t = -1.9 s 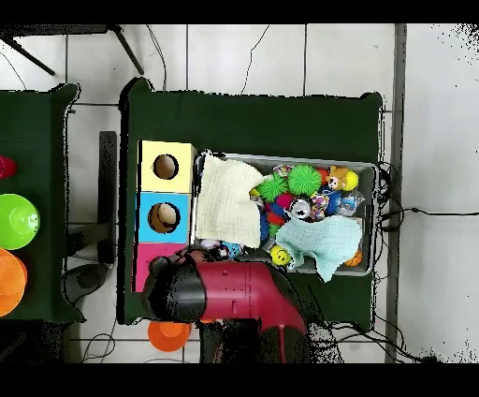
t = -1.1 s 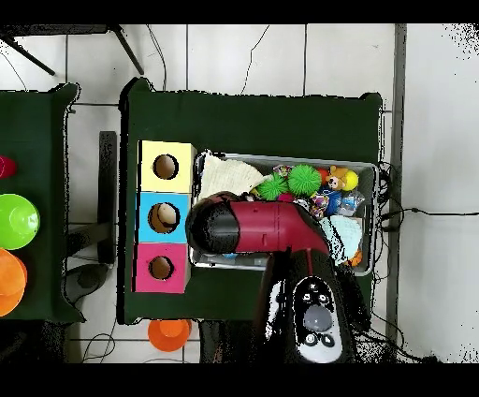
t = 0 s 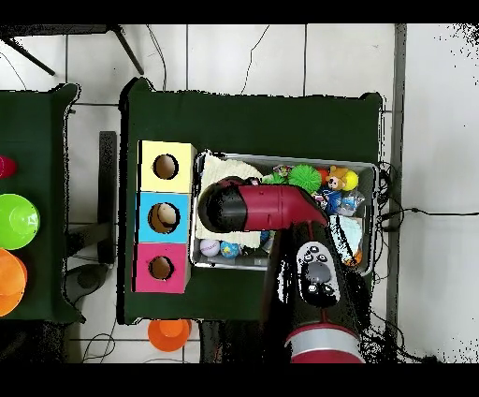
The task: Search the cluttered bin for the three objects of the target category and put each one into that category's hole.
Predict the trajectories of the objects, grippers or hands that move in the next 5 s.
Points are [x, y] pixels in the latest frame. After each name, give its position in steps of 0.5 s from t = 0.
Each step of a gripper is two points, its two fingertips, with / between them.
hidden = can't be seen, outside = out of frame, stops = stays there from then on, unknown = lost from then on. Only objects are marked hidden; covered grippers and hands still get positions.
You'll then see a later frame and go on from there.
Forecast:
cream cloth: [228, 202] [228, 202] [228, 202] [228, 202] [228, 202] [228, 202] [228, 202] [230, 208] [238, 210] [246, 217] [250, 219]
gripper: [236, 184]/[250, 181] [232, 184]/[246, 182] [229, 186]/[243, 183] [235, 198]/[248, 194] [236, 201]/[249, 198] [243, 201]/[243, 201] [243, 202]/[243, 202] [250, 209]/[250, 209] [260, 215]/[260, 215] [266, 222]/[266, 222] [268, 226]/[268, 226]

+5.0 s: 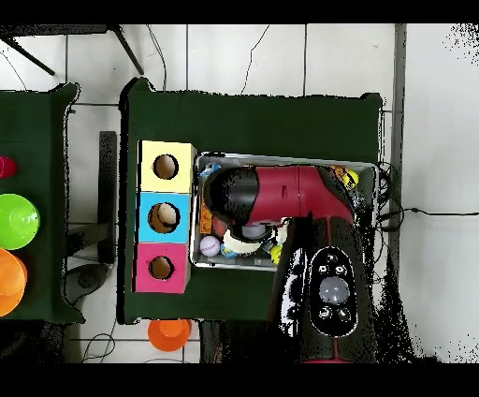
cream cloth: [250, 219] [251, 222] [249, 222] [239, 210] [240, 203] [239, 204] [239, 205] [239, 207] [238, 209] stops
gripper: [268, 226]/[268, 226] [264, 225]/[264, 225] [259, 222]/[259, 222] [250, 208]/[250, 208] [240, 206]/[240, 206] [231, 214]/[235, 214] [223, 217]/[238, 213] [230, 210]/[246, 206] [248, 197]/[264, 193] [264, 187]/[279, 184] [269, 171]/[285, 168]

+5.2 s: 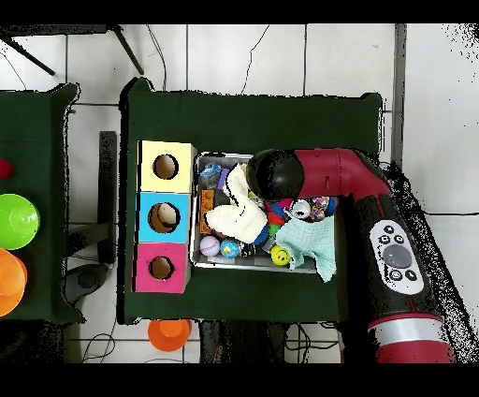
gripper: [269, 165]/[284, 162] [269, 157]/[284, 153] [270, 158]/[284, 155] [269, 158]/[283, 155] [267, 161]/[281, 158] [265, 169]/[279, 165] [263, 172]/[276, 169] [269, 170]/[282, 166] [271, 171]/[284, 166] stops

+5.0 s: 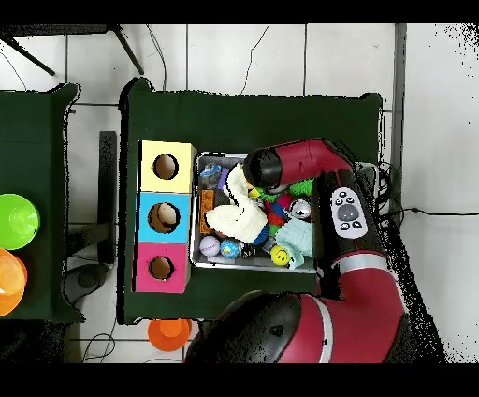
pink wrapped candy: hidden hidden hidden hidden hidden hidden hidden [299, 182] [292, 177] [279, 164] [263, 163]
green spiky ball: [303, 180] [301, 180] [302, 180] [307, 180] [312, 181] [313, 181] hidden [278, 180] stops
green spiky ball: [272, 189] [271, 190] [271, 190] [273, 187] [275, 185] [277, 182] [278, 181] hidden hidden hidden hidden
gripper: [273, 172]/[285, 168] [279, 173]/[291, 167] [288, 174]/[301, 168] [292, 175]/[305, 170] [301, 174]/[304, 172] [302, 173]/[304, 173] [302, 174]/[303, 173] [307, 181]/[308, 180] [303, 178]/[304, 178] [280, 160]/[282, 160] [268, 157]/[269, 156]

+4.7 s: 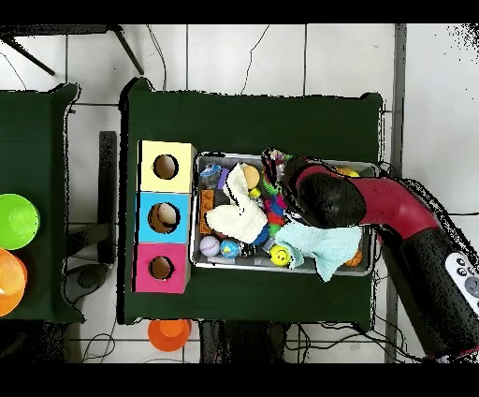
pink wrapped candy: [275, 160] [258, 165] hidden hidden hidden hidden hidden hidden [254, 191] [251, 189] [249, 187]
gripper: [275, 156]/[277, 155] [257, 165]/[259, 164] [227, 204]/[228, 203] [225, 207]/[226, 206] [236, 202]/[238, 201] [237, 200]/[248, 194] [241, 200]/[253, 193] [248, 198]/[261, 191] [261, 190]/[274, 184] [254, 182]/[268, 176] [247, 181]/[261, 175]

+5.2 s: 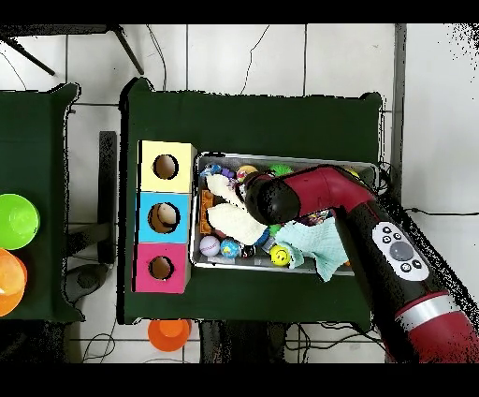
pink wrapped candy: [249, 186] [245, 184] [242, 184] [242, 184] [242, 181] [242, 170] [233, 162] [202, 161] [168, 165] [153, 166] [158, 163]
gripper: [243, 183]/[256, 177] [232, 189]/[245, 183] [236, 188]/[238, 187] [237, 187]/[237, 187] [241, 182]/[241, 182] [246, 174]/[246, 174] [238, 166]/[238, 166] [206, 165]/[206, 165] [166, 173]/[166, 173] [154, 173]/[154, 173] [169, 167]/[169, 167]

